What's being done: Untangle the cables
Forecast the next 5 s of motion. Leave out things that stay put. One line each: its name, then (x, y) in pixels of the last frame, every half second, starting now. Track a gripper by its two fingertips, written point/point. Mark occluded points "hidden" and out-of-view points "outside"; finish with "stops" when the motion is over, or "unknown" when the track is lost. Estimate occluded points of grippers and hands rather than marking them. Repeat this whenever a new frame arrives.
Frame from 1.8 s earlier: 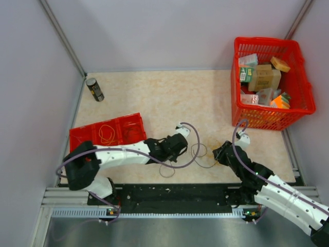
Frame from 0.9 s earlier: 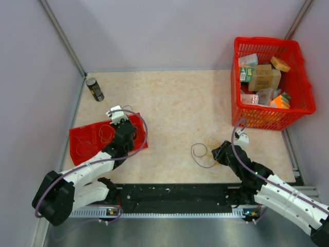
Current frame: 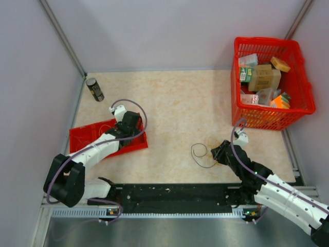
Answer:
thin dark cable: (203, 155) (203, 155) (203, 155) (200, 154) (177, 145) (131, 131) (118, 141) (174, 143) (188, 157) (191, 164) (188, 167)
thin yellow cable: (216, 152) (216, 152) (216, 152) (216, 152) hidden (210, 145) (209, 144) stops
thin yellow cable: (216, 152) (216, 152) (216, 152) (216, 152) hidden (210, 145) (209, 144) stops
thin yellow cable: (216, 152) (216, 152) (216, 152) (216, 152) hidden (210, 145) (209, 144) stops
robot's left gripper: (130, 131)/(134, 130) (133, 126)/(149, 122) (179, 152)/(190, 156) (192, 155)/(195, 156) (172, 137)/(172, 137) (100, 117)/(100, 117) (104, 120)/(104, 120) (161, 127)/(161, 127) (178, 157)/(178, 157) (187, 160)/(191, 163) (183, 154)/(198, 164)
robot's right gripper: (212, 150)/(216, 151) (212, 150)/(216, 151) (216, 146)/(221, 148) (213, 152)/(218, 154) (208, 152)/(210, 153) (216, 147)/(219, 149) (213, 146)/(219, 151) (207, 145)/(215, 151) stops

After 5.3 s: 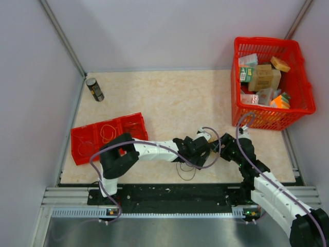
thin dark cable: (186, 168) hidden hidden hidden (136, 133) stops
thin yellow cable: (207, 144) (207, 144) (207, 144) (207, 144) (202, 145) (194, 152) (194, 160) (192, 163) (175, 156) (152, 143) (154, 141)
thin yellow cable: (207, 144) (207, 144) (207, 144) (207, 144) (202, 145) (194, 152) (194, 160) (193, 165) (179, 165) (160, 163) (160, 164)
thin yellow cable: (207, 144) (207, 144) (207, 144) (207, 144) (202, 145) (194, 152) (194, 160) (195, 162) (196, 156) (198, 148) (200, 146)
robot's left gripper: (186, 155)/(199, 164) (176, 152)/(176, 152) (136, 118)/(136, 118) (131, 131)/(138, 129) (135, 123)/(148, 121) (171, 152)/(180, 156) (189, 152)/(199, 154) (195, 157)/(195, 157) (150, 130)/(150, 130) (104, 122)/(104, 122) (105, 123)/(105, 123)
robot's right gripper: (208, 144)/(217, 149) (208, 144)/(217, 149) (208, 144)/(216, 149) (207, 144)/(215, 149) (206, 151)/(208, 152) (187, 161)/(187, 161) (191, 162)/(191, 162) (195, 159)/(195, 159) (235, 139)/(235, 139) (283, 134)/(283, 134) (295, 138)/(295, 138)

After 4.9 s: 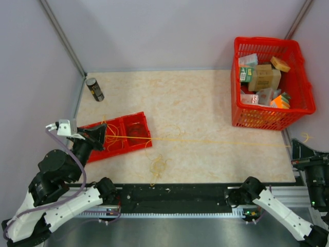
thin yellow cable: (154, 141) (150, 131) (144, 118) (128, 111) (103, 112) (108, 128) (113, 133) (111, 132) (114, 139) stops
thin yellow cable: (159, 165) (156, 163) (152, 163) stops
thin yellow cable: (200, 146) (180, 153) (157, 161) (151, 163) stops
robot's left gripper: (105, 123)/(105, 123) (134, 115)/(134, 115) (142, 94)/(142, 94) (119, 80)/(119, 80) (47, 68)/(47, 68) (103, 90)/(103, 90) (85, 62)/(85, 62) (74, 52)/(74, 52) (90, 87)/(90, 87) (108, 128)/(108, 128) (106, 141)/(114, 129)
robot's right gripper: (296, 138)/(296, 138) (217, 134)/(232, 135) (164, 159)/(174, 149) (155, 154)/(166, 152) (171, 157)/(172, 157) (204, 144)/(205, 145) (198, 147)/(199, 147) stops

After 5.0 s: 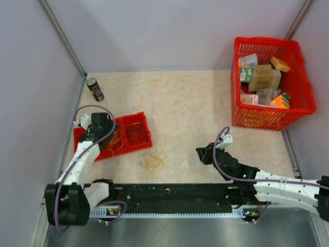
thin yellow cable: (152, 163) (152, 163) (165, 157) (180, 156) (186, 159) (187, 158) (189, 159) (184, 161) (161, 126) (142, 120) (109, 129)
thin yellow cable: (152, 163) (152, 163) (165, 157) (180, 156) (186, 159) (187, 158) (189, 159) (186, 161) (222, 133) (240, 128) (272, 134)
robot's left gripper: (106, 141)/(115, 127) (132, 140)/(146, 136) (158, 168)/(164, 170) (180, 155)/(183, 157) (168, 153)/(176, 156) (175, 160)/(184, 162) (184, 161)/(186, 161) (182, 159)/(182, 159) (128, 118)/(128, 118) (81, 119)/(81, 119) (69, 120)/(69, 120)
robot's right gripper: (197, 148)/(199, 148) (195, 148)/(197, 148) (194, 149)/(197, 148) (193, 147)/(201, 146) (186, 155)/(197, 154) (186, 161)/(194, 160) (188, 166)/(191, 165) (194, 157)/(194, 157) (248, 133)/(248, 133) (276, 132)/(276, 132) (286, 135)/(286, 135)

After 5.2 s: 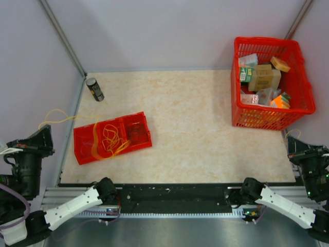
thin yellow cable: (91, 134) (101, 123) (152, 132) (160, 146) (163, 155) (164, 163) (163, 163) (167, 159) (130, 145) (114, 141) (115, 140)
thin yellow cable: (291, 137) (271, 140) hidden hidden hidden hidden hidden hidden hidden hidden hidden
robot's left gripper: (48, 125)/(48, 125) (91, 115)/(91, 115) (144, 117)/(144, 117) (169, 149)/(169, 149) (150, 158)/(160, 163) (146, 162)/(163, 163) (164, 159)/(181, 161) (168, 155)/(168, 155) (117, 124)/(117, 124) (111, 130)/(111, 130) (108, 133)/(118, 120)
robot's right gripper: (290, 135)/(290, 135) (269, 136)/(269, 136) (224, 143)/(224, 143) (214, 153)/(214, 153) (211, 151)/(211, 151) (210, 151)/(210, 151) stops

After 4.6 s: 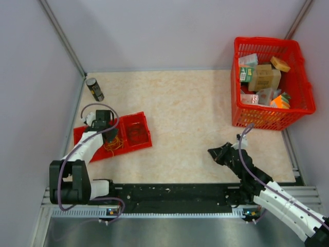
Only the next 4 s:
thin yellow cable: hidden hidden hidden hidden hidden (191, 165) (158, 155) (125, 145) (117, 140)
robot's left gripper: (114, 135)/(114, 135) (108, 127)/(119, 115) (139, 143)/(150, 142) (160, 154)/(173, 158) (173, 167)/(190, 171) (184, 163)/(191, 165) (145, 139)/(145, 139) (112, 131)/(112, 131) (106, 135)/(119, 123)
robot's right gripper: (209, 150)/(209, 150) (209, 150)/(209, 150) (180, 162)/(181, 162) (191, 152)/(201, 150) (204, 146)/(213, 148) stops

